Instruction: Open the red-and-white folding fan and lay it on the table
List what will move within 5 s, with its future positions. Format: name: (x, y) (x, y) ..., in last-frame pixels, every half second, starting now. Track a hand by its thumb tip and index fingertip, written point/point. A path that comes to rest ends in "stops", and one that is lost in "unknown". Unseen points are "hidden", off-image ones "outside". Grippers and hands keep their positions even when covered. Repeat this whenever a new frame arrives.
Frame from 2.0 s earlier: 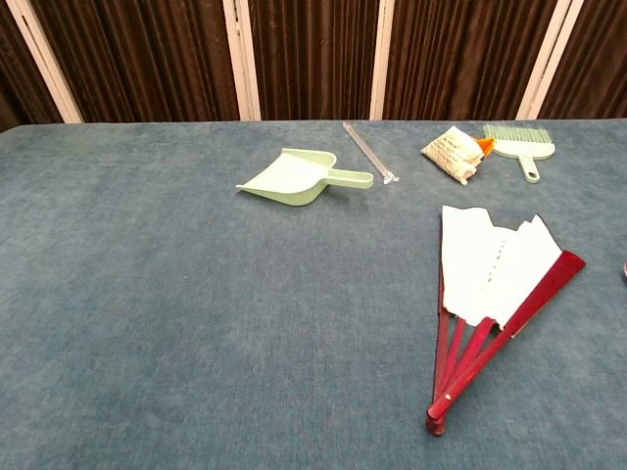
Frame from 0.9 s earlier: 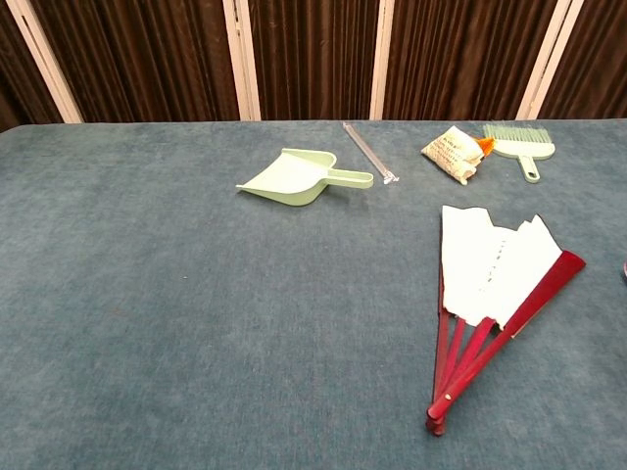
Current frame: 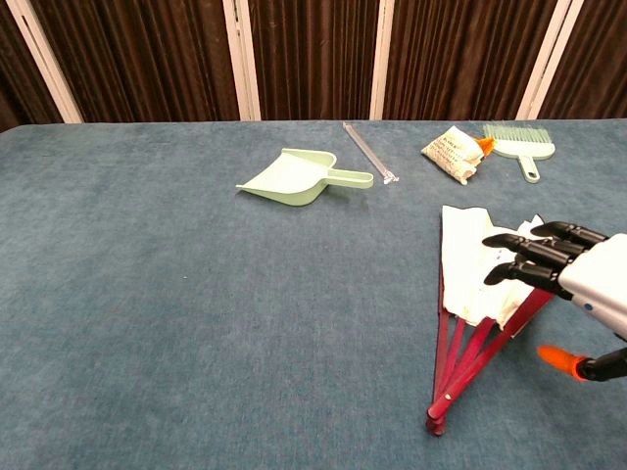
red-and-white folding fan: (493, 290) (493, 290) (493, 290) (493, 290) (495, 298) (501, 301) (505, 257) (472, 168) (392, 137) (206, 176) (118, 186)
right robot hand: (539, 351)/(486, 282) (530, 352)/(490, 302) (528, 356)/(494, 312) (518, 355)/(501, 330) (511, 352)/(506, 335) (510, 340)/(517, 331) (521, 272)/(531, 258) (474, 136)/(482, 106) (358, 69)/(367, 33) (152, 117)/(157, 78) (0, 117)/(0, 83)

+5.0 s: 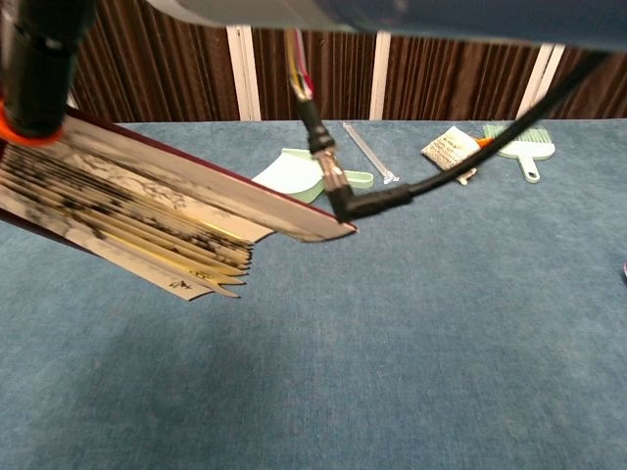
red-and-white folding fan: (118, 186) (110, 184) (126, 180) (127, 186) (129, 193) (137, 187) (144, 170) (159, 143) (185, 105) (235, 86) (309, 86)
left robot hand: outside (6, 285)/(0, 186) (27, 262)/(0, 172) (57, 254)/(13, 175) (93, 257)/(49, 194) (106, 251)/(69, 206) (104, 235)/(74, 198) (79, 196)/(47, 157) (53, 139)/(17, 97) (56, 98)/(18, 57) (79, 89)/(44, 62)
right robot hand: (0, 117)/(0, 83) (0, 106)/(0, 73) (3, 99)/(6, 62) (0, 93)/(2, 57) (0, 103)/(2, 66) (4, 98)/(12, 57) (23, 100)/(33, 58) (96, 75)/(108, 38) (220, 36)/(227, 11) (325, 21)/(331, 0) (420, 46)/(431, 14)

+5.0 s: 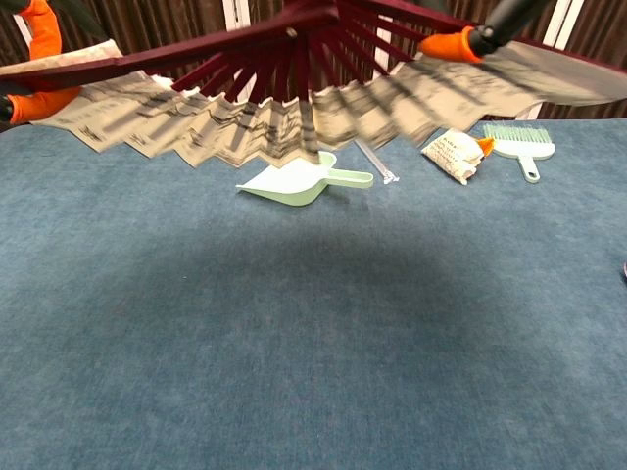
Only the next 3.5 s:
red-and-white folding fan: (309, 86) (328, 103) (345, 102) (361, 123) (364, 166) (415, 271) (416, 292) (416, 292)
left robot hand: (79, 89)/(44, 62) (92, 91)/(59, 65) (132, 98)/(104, 76) (144, 112)/(127, 87) (141, 117)/(83, 0) (100, 113)/(44, 0) outside outside
right robot hand: (420, 46)/(431, 14) (462, 70)/(480, 41) (481, 85)/(505, 61) (509, 119)/(531, 98) (565, 209)/(474, 106) (607, 207)/(511, 110) (625, 181)/(549, 86) outside

